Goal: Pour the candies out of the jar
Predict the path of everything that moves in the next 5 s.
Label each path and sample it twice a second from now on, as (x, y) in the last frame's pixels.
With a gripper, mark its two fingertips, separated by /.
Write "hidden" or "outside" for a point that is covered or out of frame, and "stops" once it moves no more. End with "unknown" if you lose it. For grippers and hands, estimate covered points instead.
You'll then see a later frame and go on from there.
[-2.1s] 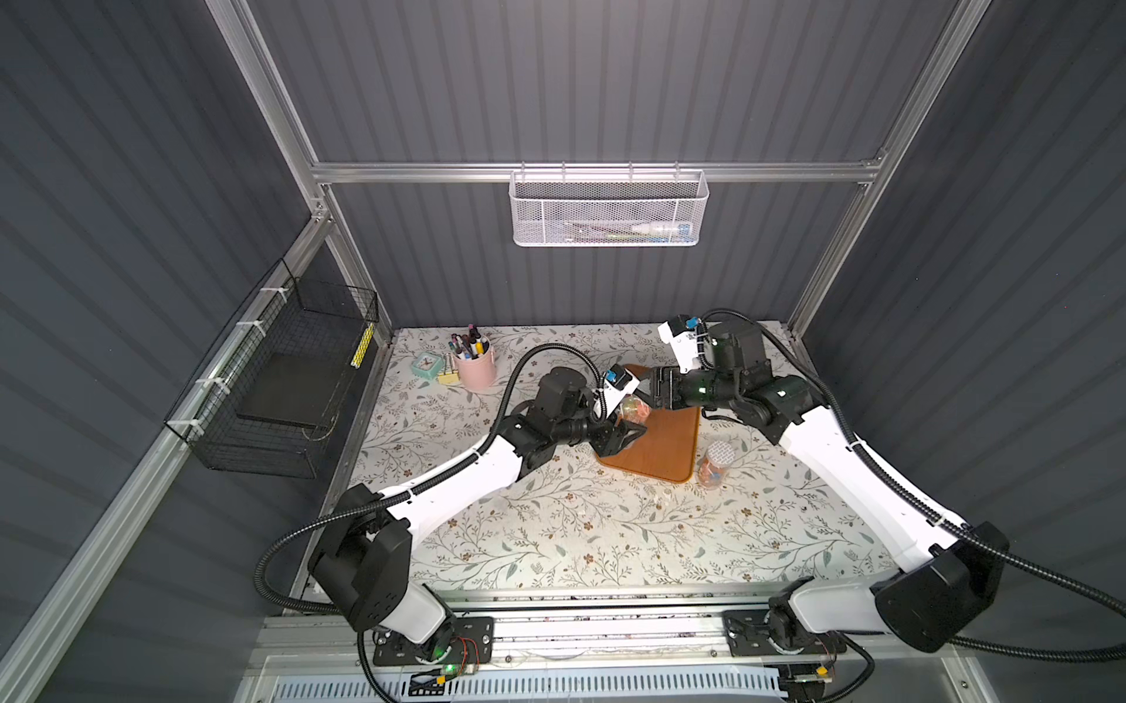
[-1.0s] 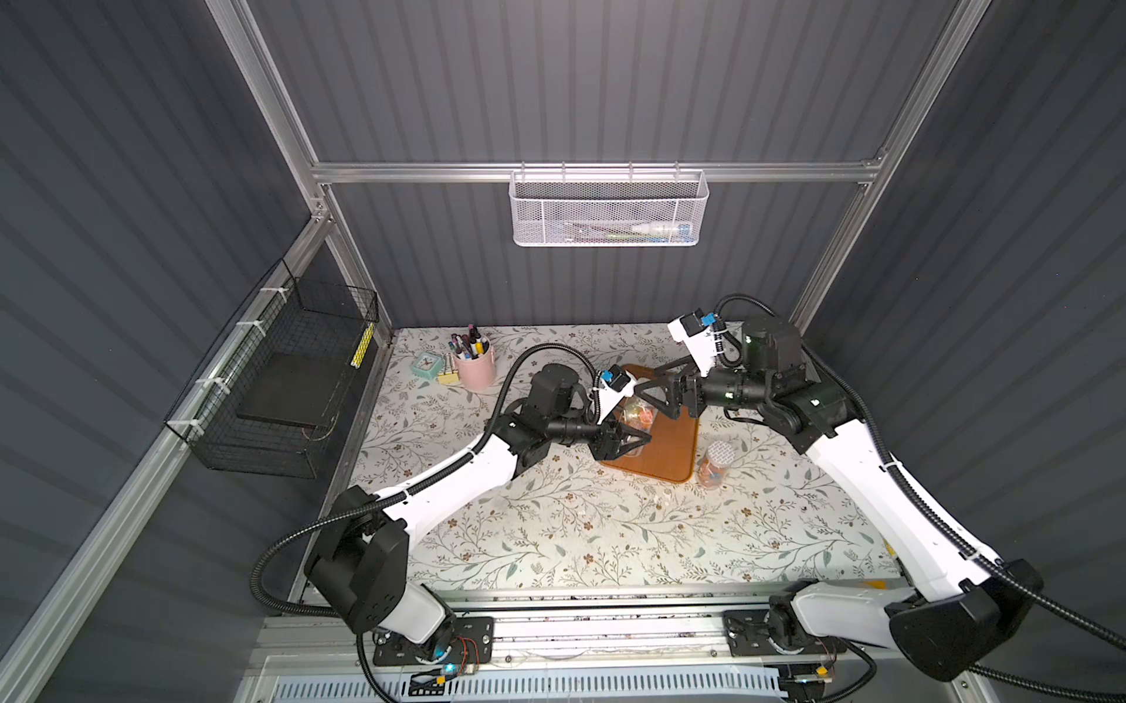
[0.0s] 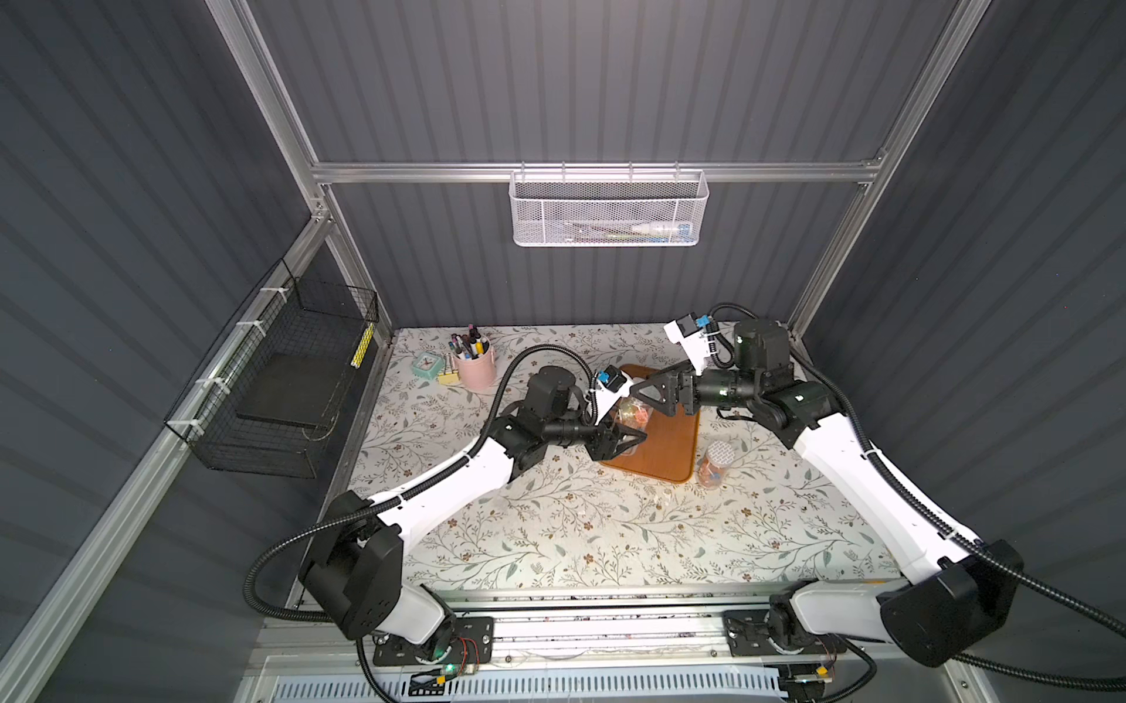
clear plastic candy jar: (633, 415) (633, 415) (634, 415) (635, 415) (606, 412) (558, 398) (525, 386) (521, 382) (531, 374) (588, 383) (635, 403)
clear round jar lid: (640, 401) (640, 401) (641, 400) (644, 396) (632, 412) (594, 453) (550, 470) (539, 465) stops
colorful lollipop candies: (633, 417) (633, 417) (634, 417) (635, 417) (606, 414) (558, 400) (525, 388) (521, 385) (531, 376) (588, 385) (635, 404)
robot's left gripper: (634, 418)/(645, 436) (634, 417)/(646, 435) (635, 417)/(646, 436) (635, 420)/(646, 438) (621, 425)/(634, 441) (544, 399)/(564, 409) (512, 391)/(534, 397) (512, 389)/(534, 394) (522, 383)/(542, 389) (590, 399)/(605, 412) (610, 417)/(621, 433)
robot's right gripper: (631, 390)/(646, 379) (631, 395)/(643, 386) (632, 392)/(644, 384) (638, 389)/(649, 381) (647, 389)/(661, 382) (580, 456)/(595, 446) (536, 467)/(553, 455) (527, 466)/(546, 451) (542, 456)/(574, 435) (638, 390)/(679, 384) (697, 393)/(740, 398)

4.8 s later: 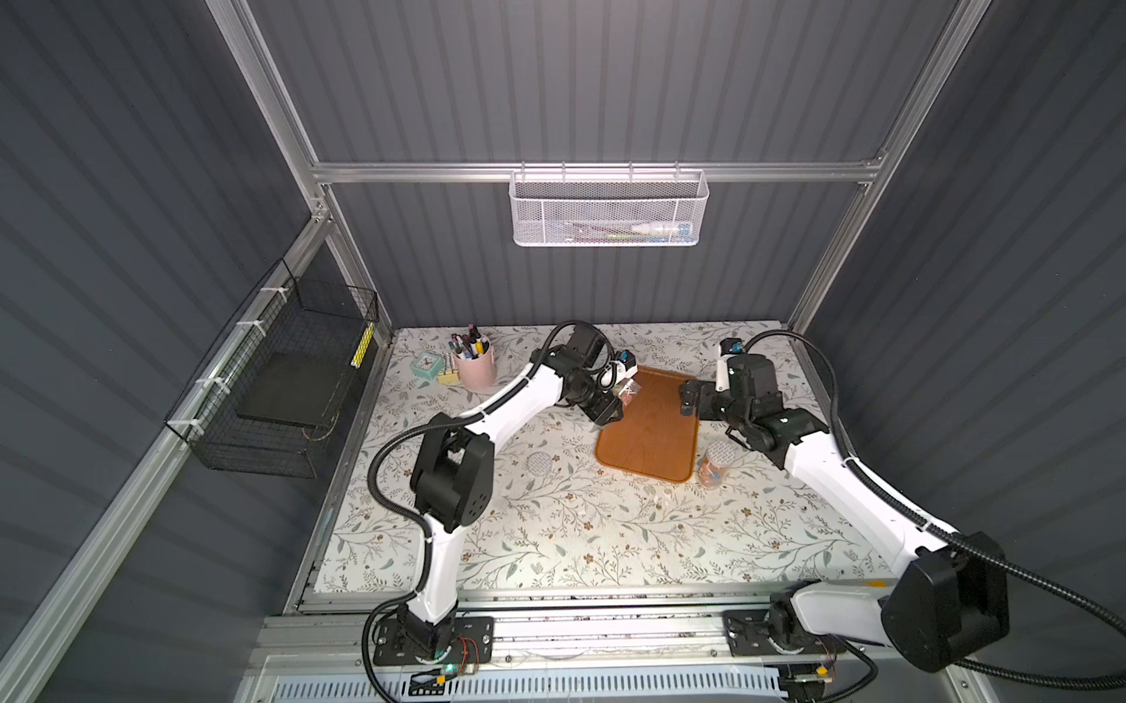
clear plastic candy jar: (626, 390) (644, 412) (656, 418) (659, 421) (657, 419) (654, 412) (651, 406) (650, 405) (646, 405) (640, 393) (634, 378)
colorful lollipop candies: (626, 392) (639, 409) hidden (662, 427) (663, 431) (660, 427) (657, 425) stops
robot's left gripper: (608, 404)/(621, 418) (604, 430)/(612, 448) (606, 402)/(606, 423) (616, 398)/(611, 418) (619, 392)/(608, 408) (625, 370)/(612, 384) (631, 357)/(616, 370) (634, 356)/(618, 367) (629, 356)/(613, 368) (625, 360)/(609, 372) (633, 360)/(627, 380)
robot's right gripper: (681, 389)/(723, 390) (707, 390)/(750, 397) stops

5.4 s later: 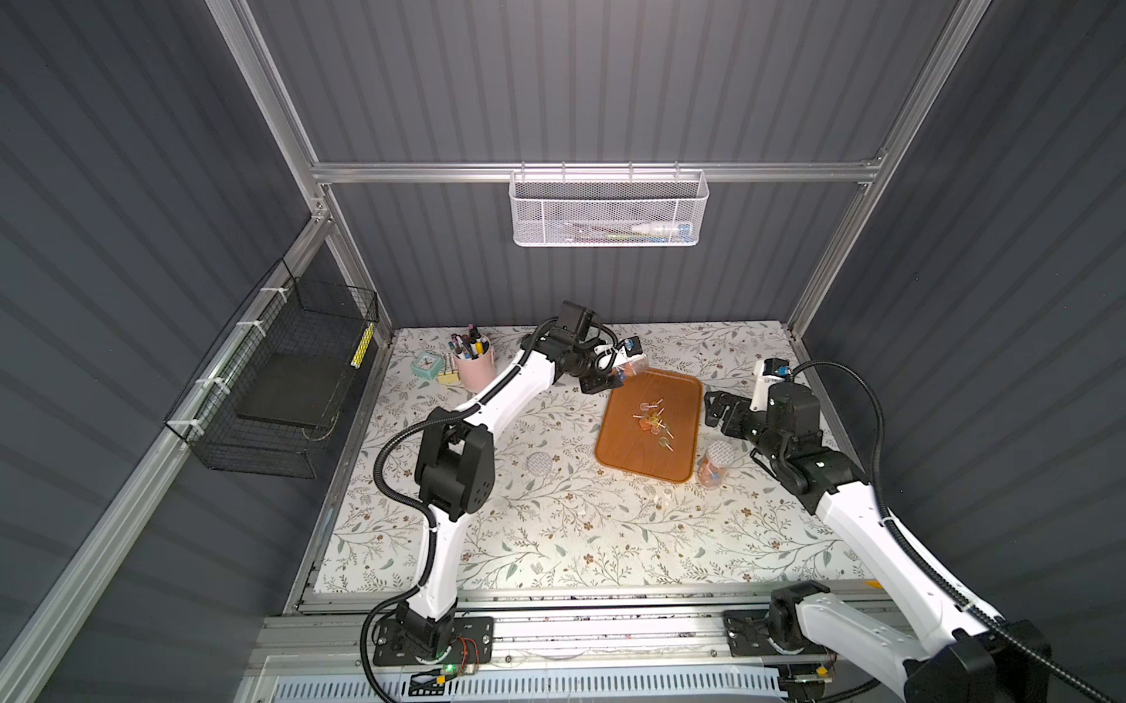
clear plastic candy jar: (630, 366) (638, 391) (628, 429) (637, 429) (646, 425) (639, 411) (640, 402) (640, 386) (639, 370) (639, 353) (644, 415)
robot's left gripper: (617, 364)/(621, 384) (623, 384)/(623, 406) (593, 401)/(582, 419) (601, 393)/(587, 409) (611, 385)/(597, 401) (610, 368)/(596, 382) (622, 353)/(608, 365) (627, 350)/(612, 362) (627, 345)/(620, 365) (620, 349)/(620, 372) (607, 387)/(598, 405)

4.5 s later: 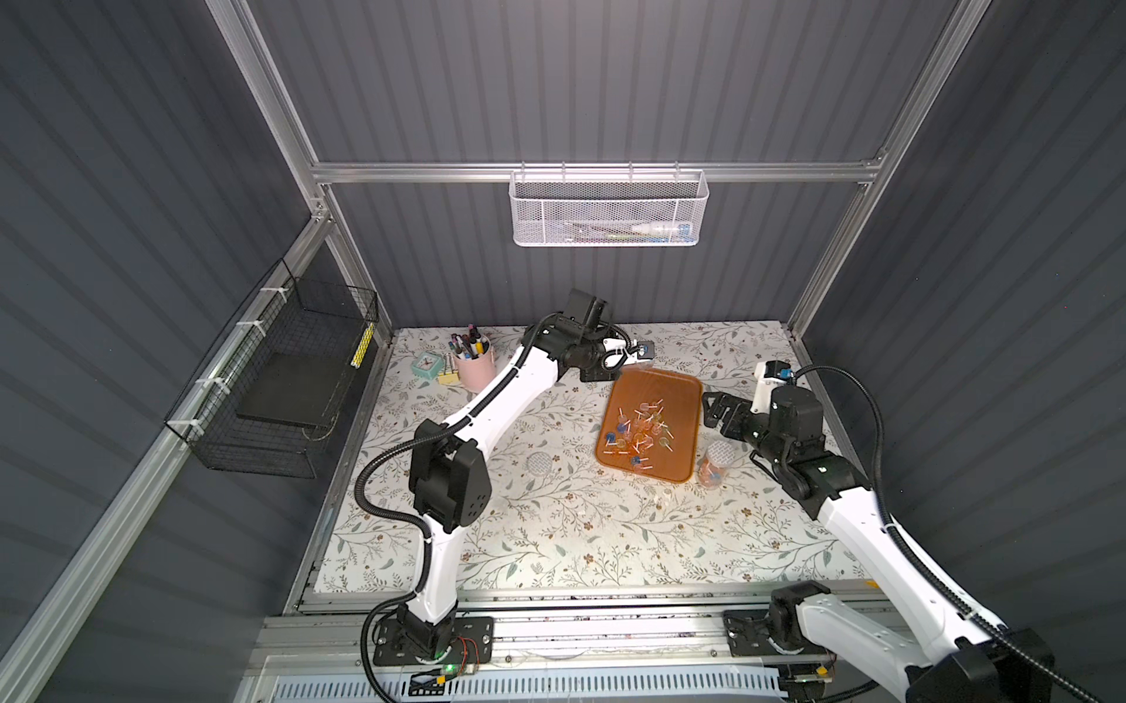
clear plastic candy jar: (639, 353) (644, 415) (633, 422) (637, 400) (620, 365) (611, 402) (612, 402) (611, 401) (600, 401) (549, 409) (531, 413)
robot's left gripper: (620, 349)/(620, 372) (607, 387)/(598, 405) (604, 379)/(590, 393) (609, 364)/(598, 381) (587, 345)/(595, 366) (599, 401)/(611, 418) (605, 401)/(617, 418) (605, 403)/(617, 420) (583, 397)/(611, 427) (502, 399)/(542, 415) (491, 405)/(532, 417)
robot's right gripper: (706, 395)/(744, 406) (706, 395)/(744, 406) (705, 395)/(744, 406) (705, 395)/(744, 406) (682, 397)/(714, 404) (616, 389)/(638, 388) (603, 392)/(624, 389) (600, 389)/(614, 387) (598, 378)/(612, 377) (544, 392)/(562, 387) (524, 397)/(543, 388)

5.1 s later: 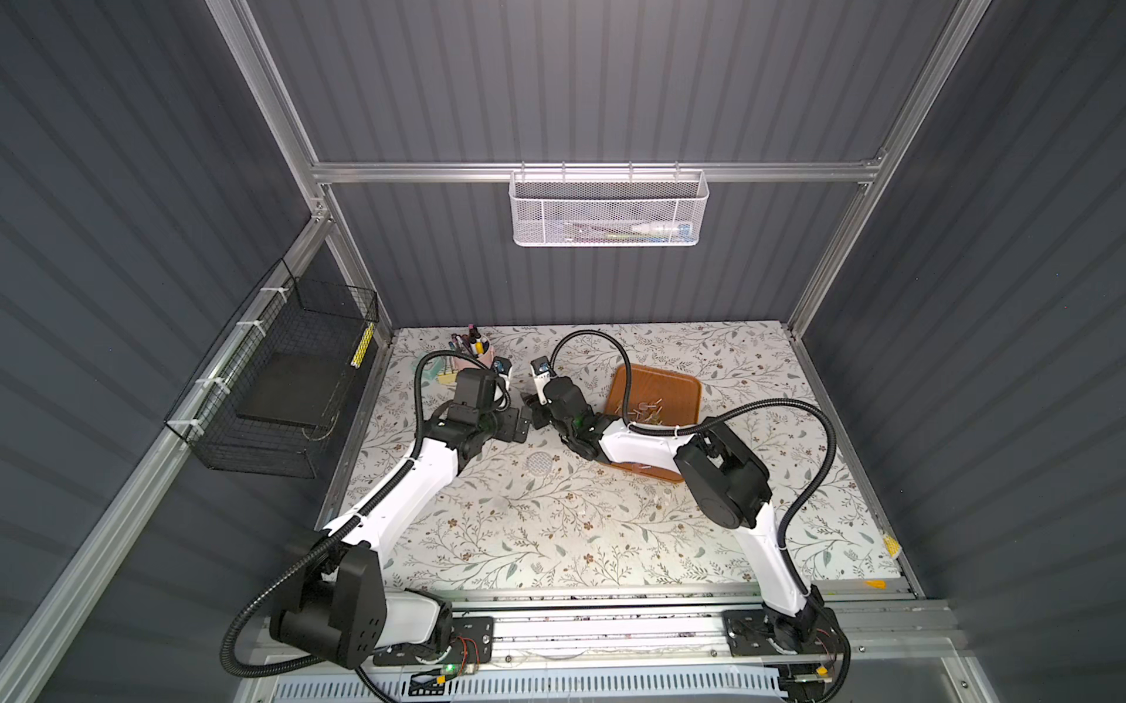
clear plastic candy jar: hidden hidden hidden hidden (714, 464) (714, 464) (714, 464) (713, 464) (711, 464) (701, 455) (671, 430)
robot's left gripper: (488, 405)/(529, 416) (482, 403)/(524, 413) (488, 404)/(530, 415) (508, 396)/(548, 410) (522, 385)/(560, 396) (581, 384)/(616, 400) (598, 400)/(633, 418) (601, 405)/(633, 423) (601, 410)/(631, 427) (600, 417)/(632, 436) (626, 409)/(651, 440)
robot's right gripper: (521, 395)/(540, 386) (516, 393)/(535, 385) (505, 406)/(530, 395) (524, 396)/(561, 384) (635, 381)/(676, 377) (681, 437)/(726, 434) (700, 454)/(745, 457) (699, 455)/(729, 457) (702, 454)/(729, 455) (704, 456)/(727, 457) (668, 413)/(686, 416)

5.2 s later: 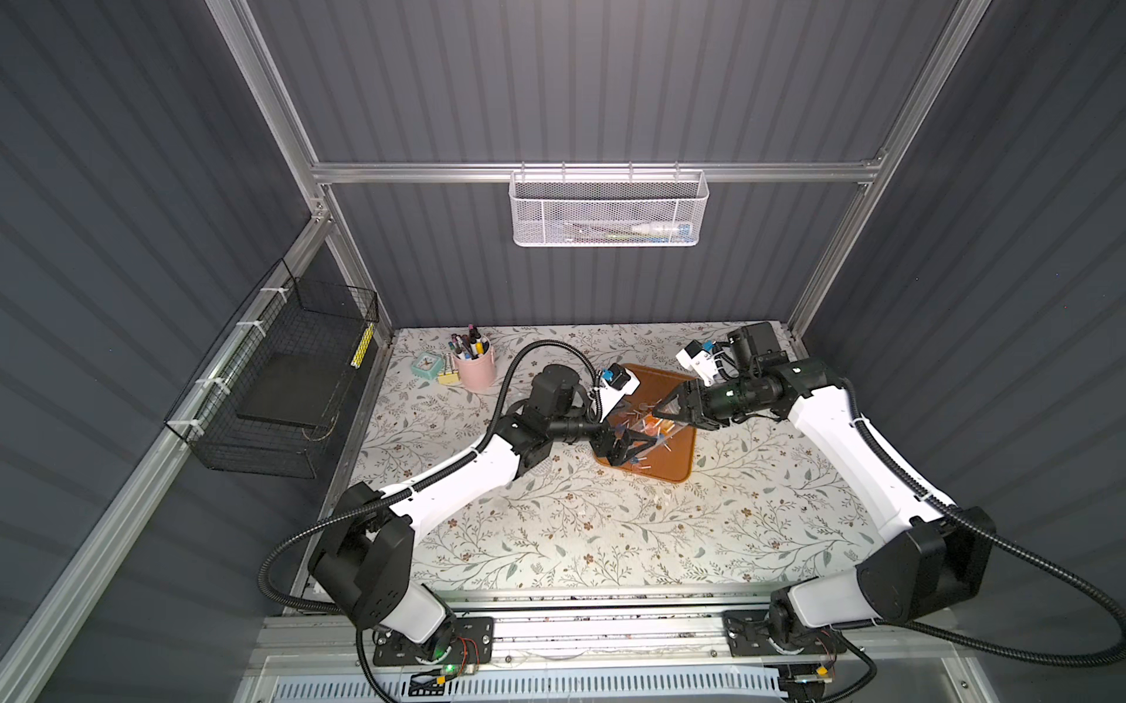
robot's right gripper: (655, 412)/(668, 417) (646, 409)/(656, 415) (645, 407)/(655, 413) (644, 405)/(656, 412) (654, 395)/(672, 404) (650, 391)/(668, 404) (644, 386)/(659, 397) (642, 382)/(650, 385) (639, 382)/(651, 385) (639, 386)/(655, 392) (635, 378)/(642, 375)

